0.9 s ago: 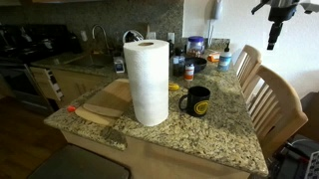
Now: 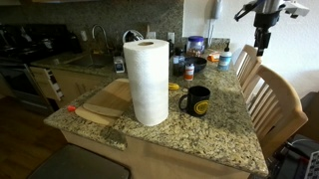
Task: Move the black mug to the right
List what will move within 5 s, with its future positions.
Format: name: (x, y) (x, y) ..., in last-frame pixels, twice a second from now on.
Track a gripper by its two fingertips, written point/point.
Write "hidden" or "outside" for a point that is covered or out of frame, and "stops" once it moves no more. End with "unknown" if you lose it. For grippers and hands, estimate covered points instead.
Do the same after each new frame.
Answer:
gripper: (256, 47)/(259, 55) (247, 60)/(256, 68) (241, 65)/(254, 73) (236, 69)/(253, 78) (225, 65)/(243, 75) (204, 60)/(225, 69) (200, 64)/(221, 70) (194, 84)/(216, 87) (194, 85)/(217, 88) (204, 95)/(226, 96) (204, 95)/(226, 96)

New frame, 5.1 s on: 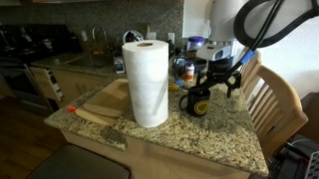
black mug with yellow logo: (197, 101) (198, 101) (201, 98) (204, 92) (207, 81) (213, 76) (216, 77) (220, 79) (225, 79) stops
gripper: (204, 95)/(226, 96) (206, 97)/(222, 98) (212, 98)/(215, 98) (214, 90)/(216, 91) (215, 80)/(217, 81) (220, 75)/(222, 76) (219, 79)/(220, 79) (230, 80)/(235, 82) (233, 75)/(247, 80) (231, 48)/(247, 58) (232, 9)/(249, 27)

